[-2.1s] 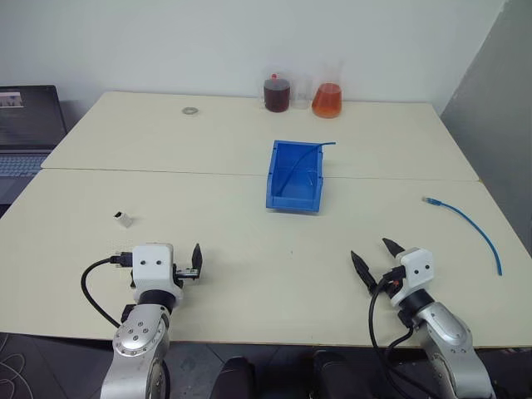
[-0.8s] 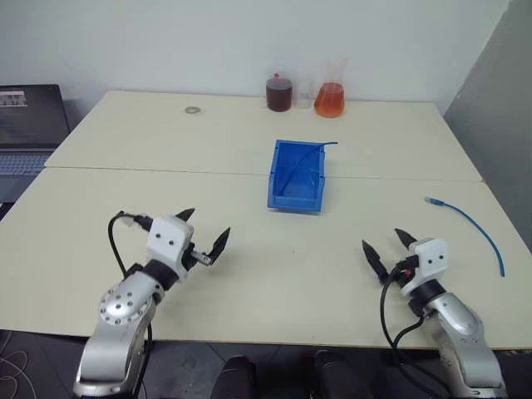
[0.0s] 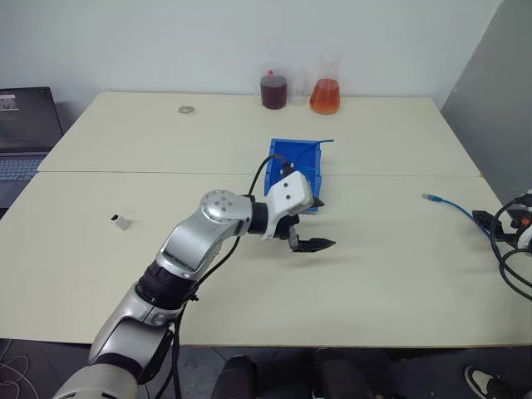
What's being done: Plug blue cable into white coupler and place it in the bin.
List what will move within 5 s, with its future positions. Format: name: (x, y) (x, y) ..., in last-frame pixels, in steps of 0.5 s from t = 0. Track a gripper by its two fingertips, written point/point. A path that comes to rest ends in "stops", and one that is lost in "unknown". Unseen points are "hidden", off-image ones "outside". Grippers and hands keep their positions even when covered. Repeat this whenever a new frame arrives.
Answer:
blue ethernet cable: (470, 224) (471, 219) (458, 223) (420, 245) (352, 263) (309, 258) (299, 258) (299, 260) (302, 260) (302, 260) (307, 253)
left gripper: (325, 204)/(336, 243) (331, 208)/(341, 247) (326, 210)/(335, 249) (294, 228)/(304, 265) (235, 255)/(249, 287) (206, 262)/(223, 290) (205, 258)/(223, 286) (215, 256)/(232, 285) (233, 254)/(248, 283) (243, 258)/(254, 278) (253, 264)/(257, 269)
right gripper: (473, 216)/(472, 211) (471, 239)/(471, 235) (470, 244)/(470, 241) (437, 260)/(437, 257) (372, 269)/(373, 265) (331, 263)/(331, 260) (319, 265)/(322, 255) (321, 280)/(325, 252) (330, 302)/(329, 259) (328, 298)/(328, 255) (324, 292)/(327, 251)

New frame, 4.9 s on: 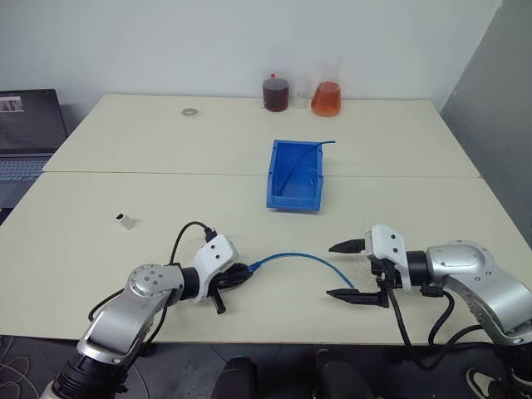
blue ethernet cable: (303, 257) (327, 236) (362, 212) (369, 218) (366, 220) (362, 222) (363, 219) (365, 214) stops
left gripper: (249, 267)/(253, 272) (269, 251)/(273, 257) (287, 236)/(290, 242) (287, 241)/(289, 248) (286, 246)/(288, 254) (283, 253)/(287, 263) (275, 251)/(284, 269) (250, 245)/(269, 273) (198, 221)/(233, 229) (140, 241)/(180, 229) (120, 245)/(152, 220)
right gripper: (326, 292)/(328, 250) (318, 294)/(322, 254) (297, 266)/(308, 238) (285, 258)/(298, 234) (283, 251)/(286, 240) (284, 252)/(285, 245) (286, 248)/(287, 241) (288, 241)/(290, 234) stops

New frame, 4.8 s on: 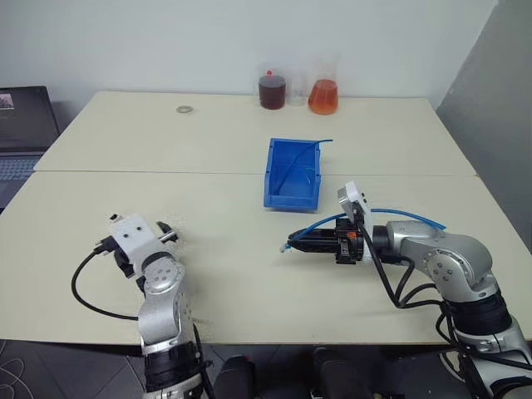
blue ethernet cable: (362, 213) (362, 213) (362, 213) (362, 213) (362, 213) (362, 214) (370, 223) (372, 232) (347, 230) (322, 228) (314, 232)
white coupler: (121, 221) hidden hidden hidden hidden hidden hidden (242, 274) (245, 275) (248, 275) (251, 276)
left gripper: (125, 248)/(158, 222) (113, 241)/(144, 216) (110, 235)/(140, 211) (113, 231)/(138, 212) (115, 228)/(131, 217) (131, 219)/(141, 214) (194, 239)/(202, 245) (245, 268)/(249, 284) (248, 267)/(251, 286) (250, 267)/(254, 287) (252, 267)/(257, 287)
right gripper: (287, 242)/(288, 236) (287, 242)/(288, 236) (288, 242)/(288, 236) (288, 242)/(288, 236) (288, 242)/(288, 236) (288, 243)/(289, 236) (295, 253)/(297, 246) (297, 262)/(298, 255) (276, 263)/(278, 256) (256, 264)/(258, 257) (251, 270)/(253, 262)

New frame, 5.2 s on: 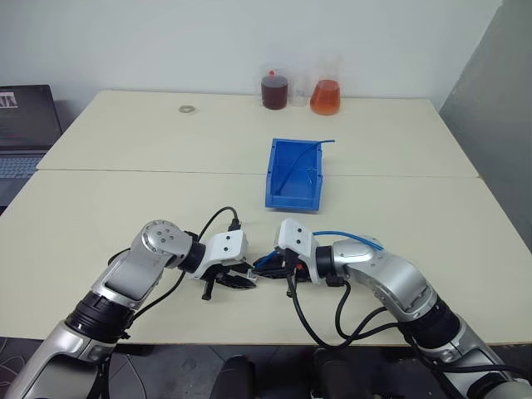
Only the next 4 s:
blue ethernet cable: (314, 234) (314, 235) (303, 233) (297, 233) (311, 220) (371, 157) (318, 145) (310, 153) (311, 145)
white coupler: (251, 276) (253, 277) (250, 279) (248, 282) (255, 268) (290, 184) (282, 189) (296, 191) (304, 193)
left gripper: (253, 267)/(257, 287) (254, 268)/(258, 288) (252, 270)/(257, 289) (250, 274)/(256, 294) (246, 264)/(256, 290) (220, 201)/(243, 227) (239, 189)/(262, 214) (242, 193)/(264, 218) (204, 194)/(231, 214)
right gripper: (252, 271)/(254, 263) (254, 273)/(255, 265) (249, 275)/(251, 268) (246, 280)/(249, 272) (255, 263)/(258, 256) (298, 175)/(301, 170) (287, 163)/(288, 159) (310, 157)/(319, 152) (341, 174)/(362, 155)

